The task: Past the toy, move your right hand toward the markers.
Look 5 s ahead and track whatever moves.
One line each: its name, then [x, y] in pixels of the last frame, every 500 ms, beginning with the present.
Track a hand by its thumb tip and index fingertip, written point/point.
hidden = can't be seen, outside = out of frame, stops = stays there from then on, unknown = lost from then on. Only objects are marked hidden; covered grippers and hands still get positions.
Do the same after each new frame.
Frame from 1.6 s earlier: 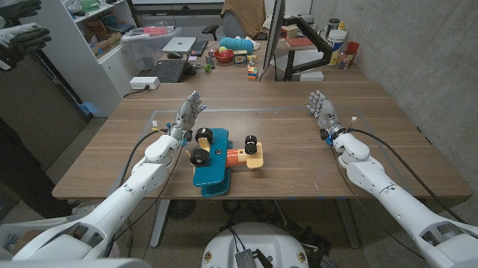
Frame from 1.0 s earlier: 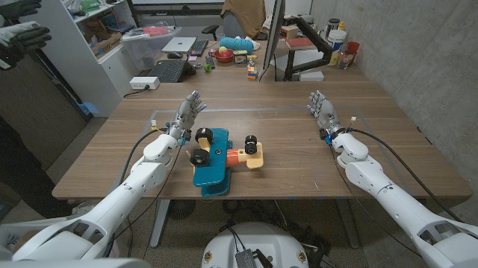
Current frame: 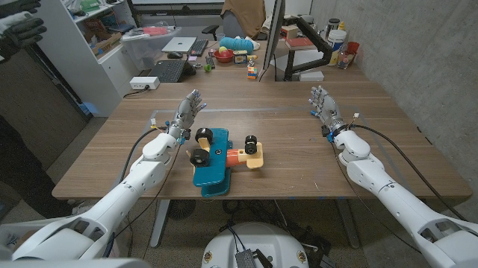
left robot hand: [206, 104]/[200, 94] [207, 103]/[201, 93] [207, 102]/[201, 93] [209, 101]/[203, 91] [210, 100]/[205, 90] [211, 99]/[206, 89] [212, 98]/[207, 89] [213, 98]/[208, 88] [214, 98]/[209, 87] stops
right robot hand: [308, 100]/[311, 91] [307, 94]/[310, 84] [307, 87]/[309, 76] [311, 78]/[312, 67] [316, 69]/[314, 57] [323, 59]/[321, 46] [330, 55]/[326, 42] [330, 52]/[327, 38] [326, 52]/[325, 36] [322, 52]/[322, 35] [319, 52]/[320, 34]
gloved human hand on the right: [30, 13]/[43, 21] [28, 8]/[42, 13] [26, 3]/[41, 7] [23, 1]/[39, 3] [21, 0]/[37, 0] [15, 0]/[31, 0] [13, 0]/[30, 0] [13, 0]/[30, 0] [16, 0]/[34, 1] [19, 0]/[37, 2] [21, 0]/[41, 3]

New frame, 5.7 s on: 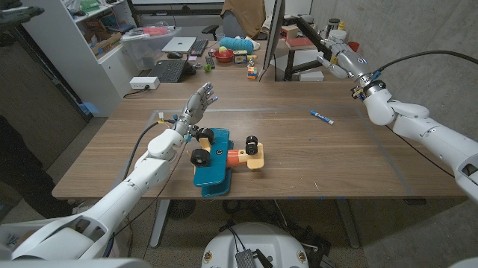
right robot hand: [317, 57]/[320, 39] [315, 60]/[318, 42] [313, 63]/[316, 46] [311, 66]/[314, 50] [310, 69]/[312, 54] [309, 73]/[311, 57] [308, 76]/[310, 60] [307, 79]/[308, 64] [307, 80]/[308, 66] [307, 83]/[308, 70] [308, 87]/[307, 73]
gloved human hand on the right: [22, 4]/[44, 10] [22, 4]/[47, 13] [21, 5]/[50, 16] [29, 17]/[55, 22] [35, 25]/[58, 28] [38, 29]/[61, 32] [41, 33]/[64, 35] [43, 37]/[66, 40] [45, 41]/[68, 44] [46, 45]/[69, 48] [48, 49]/[71, 52]

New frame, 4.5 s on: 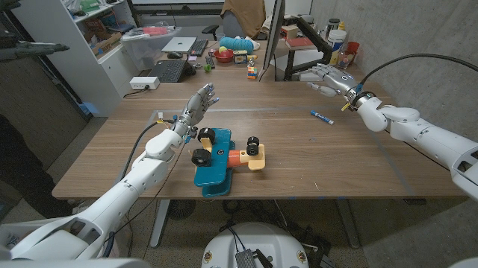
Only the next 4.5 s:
right robot hand: [307, 83]/[308, 70] [308, 87]/[307, 73] [307, 90]/[306, 76] [307, 92]/[305, 78] [305, 94]/[305, 80] [303, 97]/[304, 82] [301, 99]/[303, 86] [303, 101]/[305, 88] [306, 102]/[307, 90] [307, 103]/[309, 92]
gloved human hand on the right: [46, 45]/[69, 48] [48, 49]/[71, 52] [49, 53]/[73, 56] [51, 56]/[75, 59] [53, 57]/[77, 61] [55, 59]/[78, 63] [55, 63]/[78, 67] [54, 68]/[78, 73] [53, 71]/[75, 79] [51, 72]/[73, 79]

